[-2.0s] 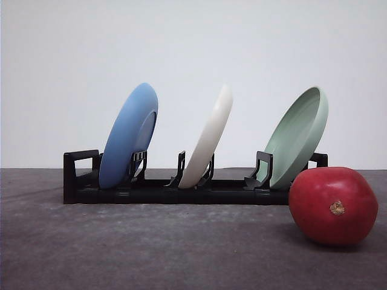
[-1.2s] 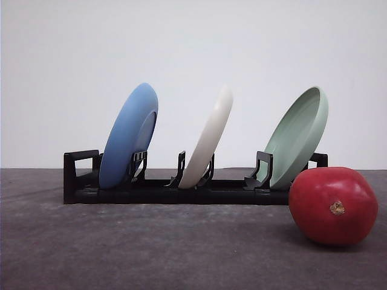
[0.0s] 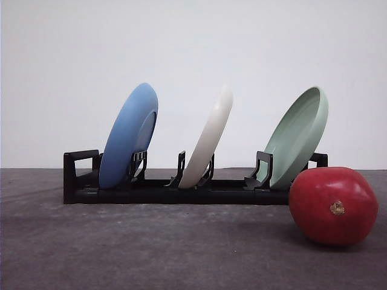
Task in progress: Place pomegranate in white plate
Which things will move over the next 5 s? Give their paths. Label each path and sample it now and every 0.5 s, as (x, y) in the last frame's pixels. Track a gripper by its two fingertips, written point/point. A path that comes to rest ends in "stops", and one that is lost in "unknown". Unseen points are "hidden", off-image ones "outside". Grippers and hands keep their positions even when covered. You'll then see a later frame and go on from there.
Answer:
white plate: (206, 137) (206, 137) (206, 137) (206, 137) (206, 137) (206, 135) (211, 100) (174, 9) (147, 108) (119, 206) (121, 232)
black gripper: outside outside (198, 73)/(248, 47) (208, 99)/(256, 83) (215, 106)/(251, 97) (223, 104)/(233, 106) (226, 62)/(236, 64) outside outside (173, 193)/(183, 207) (172, 186)/(228, 213)

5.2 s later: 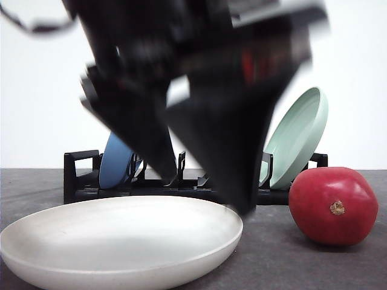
red pomegranate: (333, 206) (333, 206) (332, 203) (329, 196) (327, 189) (185, 179) (140, 199) (145, 203) stops
black gripper: (171, 184)/(246, 215) (262, 129)/(329, 164) (311, 114)/(377, 144) (297, 158)/(371, 169) (283, 202)/(365, 194) (138, 191)/(220, 191) (91, 216)/(175, 209) (97, 197)/(181, 195) (132, 93)/(213, 111) outside outside

